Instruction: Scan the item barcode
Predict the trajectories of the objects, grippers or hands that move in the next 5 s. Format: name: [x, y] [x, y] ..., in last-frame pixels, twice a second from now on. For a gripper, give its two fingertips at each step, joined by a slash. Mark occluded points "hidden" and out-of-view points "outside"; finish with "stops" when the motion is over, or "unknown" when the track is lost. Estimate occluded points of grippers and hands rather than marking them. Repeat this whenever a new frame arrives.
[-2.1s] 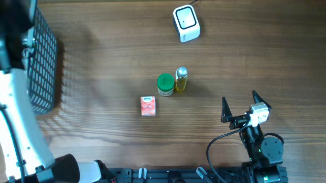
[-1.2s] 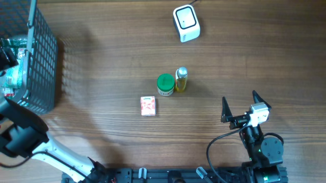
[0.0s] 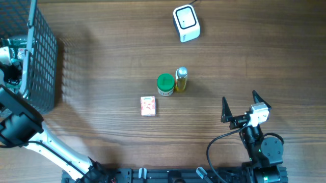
green 3M glove package: [12, 66] [11, 66] hidden [38, 56] [58, 67] [83, 80] [109, 93] [114, 96] stops
light teal wipes packet: [14, 76] hidden hidden hidden hidden hidden hidden [109, 99] stops
robot's left gripper: [9, 78]/[33, 71] [20, 75]/[22, 75] outside outside/[1, 40] [109, 75]/[111, 74] [110, 91]/[125, 87] [107, 91]/[128, 86] [85, 58]/[110, 47] [53, 67]/[76, 50] stops

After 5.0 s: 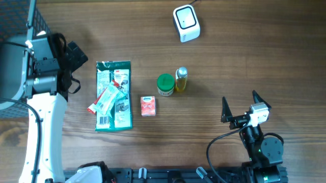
robot's right gripper: [224, 98]/[252, 92] [224, 98]/[252, 92] [224, 98]/[252, 92] [222, 98]/[247, 93] [233, 103]/[261, 95] [250, 94]/[284, 92] [235, 90]/[237, 90] [200, 80]/[216, 79] [187, 71]/[208, 72] [179, 66]/[206, 66] [176, 66]/[201, 66]

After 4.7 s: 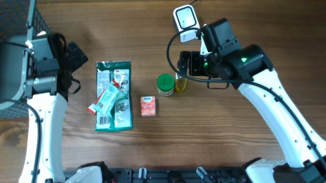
yellow bottle with silver cap: [181, 80] [181, 80] [181, 80] [181, 80] [192, 82] [205, 84] [203, 87] [194, 88] [194, 94] stops
robot's right gripper: [179, 64]/[205, 65] [173, 71]/[198, 70] [174, 75]/[196, 74] [175, 74]/[193, 74] [181, 79]/[190, 79] [201, 80]/[211, 80] [197, 82]/[206, 81] [190, 85]/[198, 84] [184, 90]/[203, 86] [183, 90]/[203, 85] [180, 92]/[200, 86]

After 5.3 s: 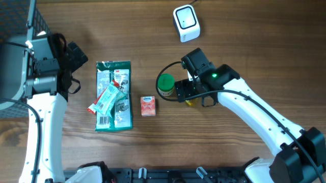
yellow bottle with silver cap: [193, 94] [192, 94] [193, 91] [191, 84] [172, 89] [167, 91] [167, 91] [167, 91] [168, 91] [173, 90] [176, 87]
robot's right gripper: [179, 92]/[203, 85] [182, 93]/[199, 88] [186, 93]/[196, 90] [191, 80]/[200, 79] [177, 84]/[182, 83] [176, 85]/[181, 84] [176, 84]/[180, 84] [176, 84]/[180, 84] [176, 84]/[181, 84] [180, 84]/[186, 85] [182, 81]/[189, 81]

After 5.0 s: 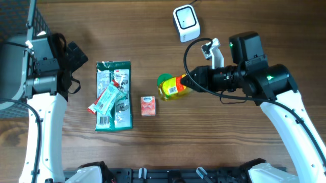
yellow bottle with silver cap: [176, 87] [192, 44] hidden [191, 8] [190, 8] [190, 11] [192, 11] [192, 12] hidden [246, 66] [235, 82]
robot's right gripper: [182, 81]/[189, 81] [198, 31]/[209, 31] [189, 12]/[200, 8] [179, 11]/[187, 6] [177, 12]/[184, 6] [178, 15]/[184, 9] [179, 17]/[184, 10] [183, 16]/[188, 9] [217, 18]/[229, 11] [242, 54]/[255, 53] [231, 78]/[241, 78]

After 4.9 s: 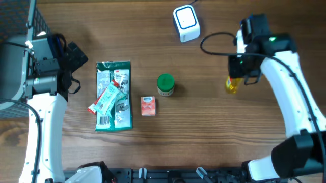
jar with green lid: [166, 85] [166, 85] [166, 85] [166, 85] [166, 85] [166, 85] [166, 85] [166, 85] [170, 88] [173, 90] [174, 91]
robot's right gripper: [231, 73]/[241, 73] [233, 77]/[243, 77] [227, 81]/[247, 81] [229, 67]/[255, 67] [205, 53]/[226, 54] [153, 65]/[179, 71] [152, 74]/[175, 84] [155, 77]/[176, 88] [161, 84]/[180, 92] [164, 90]/[181, 90] [164, 94]/[183, 89]

